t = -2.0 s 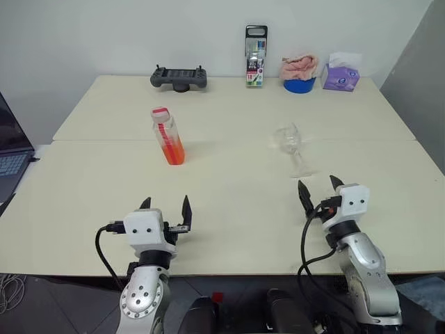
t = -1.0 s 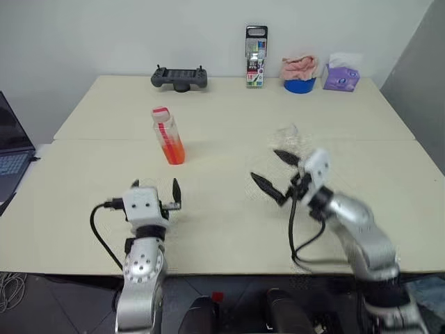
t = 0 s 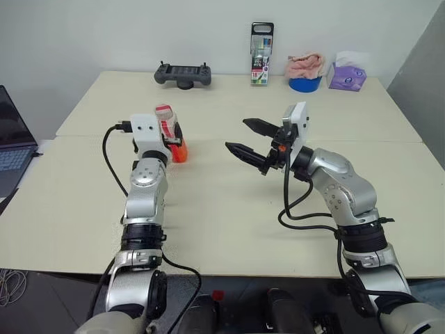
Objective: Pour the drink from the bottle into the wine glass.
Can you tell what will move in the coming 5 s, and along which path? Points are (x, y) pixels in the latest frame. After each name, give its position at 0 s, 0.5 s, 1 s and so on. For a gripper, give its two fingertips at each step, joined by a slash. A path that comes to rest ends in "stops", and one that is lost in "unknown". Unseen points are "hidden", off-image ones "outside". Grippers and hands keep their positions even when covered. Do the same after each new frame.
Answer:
clear bottle of orange drink: (169, 137) (169, 137) (171, 136) (196, 150) (227, 168) (239, 175) (247, 177) (254, 180) (253, 174) (254, 173) (261, 179)
clear bottle cap with red stripe: (163, 112) (163, 112) (163, 112) (191, 125) (225, 141) (240, 148) (248, 150) (256, 153) (254, 147) (256, 146) (264, 152)
left gripper: (144, 123)/(177, 121) (151, 115)/(184, 113) (156, 115)/(177, 113) (184, 127)/(204, 133) (219, 141)/(237, 159) (235, 147)/(253, 167) (244, 149)/(260, 171) (253, 151)/(268, 176) (249, 145)/(265, 170) (250, 145)/(268, 169) (260, 150)/(280, 173)
right gripper: (225, 143)/(243, 120) (225, 145)/(243, 124) (225, 145)/(244, 124) (223, 148)/(241, 126) (220, 152)/(238, 128) (226, 157)/(240, 131) (239, 167)/(243, 136) (252, 177)/(247, 142) (241, 163)/(248, 131) (239, 159)/(252, 131) (249, 163)/(257, 140)

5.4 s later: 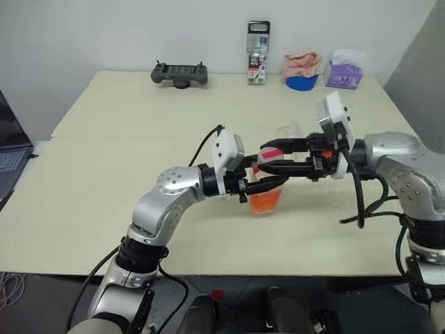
clear bottle of orange drink: (267, 183) (259, 178) (257, 175) (255, 173) (254, 172) (254, 171) (254, 170) (255, 170) (257, 171) (259, 171) (262, 172)
clear bottle cap with red stripe: (270, 157) (260, 153) (257, 149) (256, 147) (256, 146) (256, 145) (255, 143) (256, 144) (258, 146) (261, 146) (264, 146)
left gripper: (268, 154)/(289, 177) (257, 150)/(276, 174) (252, 147)/(270, 171) (250, 145)/(267, 169) (249, 145)/(266, 168) (250, 143)/(268, 166) (250, 142)/(270, 163) (253, 143)/(274, 163) (254, 144)/(276, 164) (256, 144)/(277, 165) (258, 144)/(278, 165)
right gripper: (258, 166)/(260, 147) (256, 176)/(248, 144) (245, 169)/(243, 132) (244, 162)/(254, 128) (245, 154)/(269, 129) (244, 152)/(262, 130) (244, 149)/(255, 132) (251, 153)/(253, 129) (257, 156)/(253, 124) (263, 161)/(262, 126) (251, 154)/(266, 121)

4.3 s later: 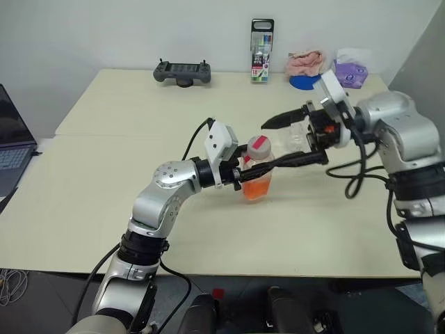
right gripper: (268, 164)/(261, 127) (256, 157)/(264, 123) (245, 152)/(262, 121) (243, 153)/(260, 124) (254, 157)/(269, 127) (259, 156)/(274, 129) (259, 154)/(273, 131) (260, 151)/(272, 134) (254, 154)/(271, 137) (255, 156)/(269, 139) (254, 159)/(257, 134)

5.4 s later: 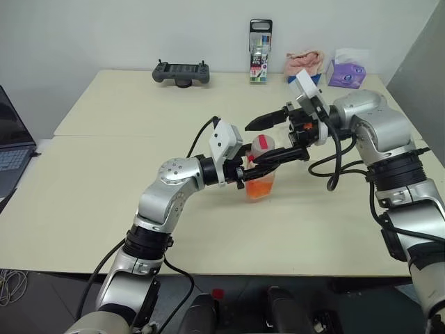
clear bottle of orange drink: (261, 170) (261, 170) (260, 170) (259, 170) (260, 170) (235, 165) (194, 155) (153, 146) stops
clear bottle cap with red stripe: (263, 145) (263, 145) (263, 144) (262, 143) (251, 148) hidden hidden hidden hidden hidden (140, 191)
left gripper: (259, 143)/(281, 163) (259, 143)/(281, 163) (258, 143)/(280, 162) (257, 143)/(280, 162) (258, 143)/(280, 163) (230, 140)/(253, 155) (183, 134)/(208, 142) (136, 128)/(163, 128) (132, 133)/(162, 136) (132, 147)/(162, 150) (128, 164)/(156, 166)
right gripper: (253, 161)/(245, 129) (250, 159)/(242, 125) (242, 157)/(240, 125) (255, 157)/(253, 127) (260, 160)/(258, 130) (250, 161)/(254, 132) (233, 161)/(245, 133) (216, 161)/(237, 134) (220, 161)/(241, 135) (229, 159)/(250, 135) (261, 147)/(283, 127)

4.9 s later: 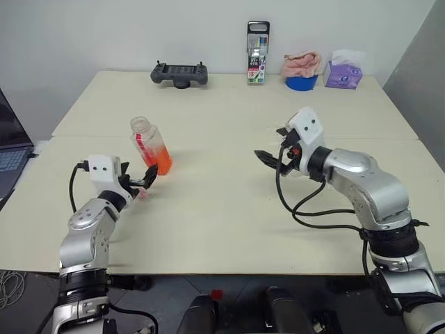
clear bottle cap with red stripe: (143, 193) (132, 185) hidden (136, 186) (134, 186) hidden hidden hidden hidden hidden hidden
clear wine glass: (293, 149) (293, 149) (293, 149) (293, 149) (292, 146) (261, 130) (222, 118) (232, 134) (243, 142) (244, 144) (245, 147)
left gripper: (129, 162)/(157, 164) (133, 168)/(160, 175) (176, 171)/(200, 189) (203, 182)/(225, 201) (206, 187)/(227, 207) (192, 184)/(215, 201) (177, 182)/(203, 194) (178, 180)/(203, 193) (177, 180)/(202, 193) (175, 180)/(200, 193) (174, 181)/(199, 193)
right gripper: (254, 151)/(276, 130) (282, 134)/(306, 118) (289, 137)/(312, 125) (289, 148)/(307, 136) (288, 146)/(298, 140) (261, 139)/(267, 135) (227, 138)/(232, 135) (233, 146)/(238, 143) (241, 154)/(248, 151) (240, 168)/(253, 160) (239, 182)/(258, 168)

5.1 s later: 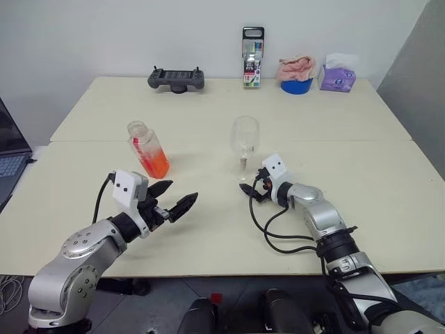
clear bottle of orange drink: (153, 148) (153, 148) (153, 148) (151, 147) (150, 147) (159, 131) (187, 104) (212, 98) (221, 97) (222, 93) (220, 91)
clear wine glass: (245, 148) (251, 149) stops
left gripper: (173, 181)/(198, 193) (136, 169)/(166, 175) (118, 143)/(150, 150) (131, 132)/(162, 140) (134, 127)/(163, 132) (148, 114)/(173, 118) (184, 88)/(207, 99) (217, 82)/(232, 102) (232, 82)/(235, 105) (246, 85)/(233, 106) (243, 85)/(230, 106)
right gripper: (239, 184)/(259, 170) (265, 176)/(278, 153) (284, 134)/(293, 99) (282, 137)/(290, 103) (281, 141)/(290, 108) (285, 154)/(296, 122) (293, 169)/(308, 140) (294, 159)/(313, 133) (294, 156)/(315, 130) stops

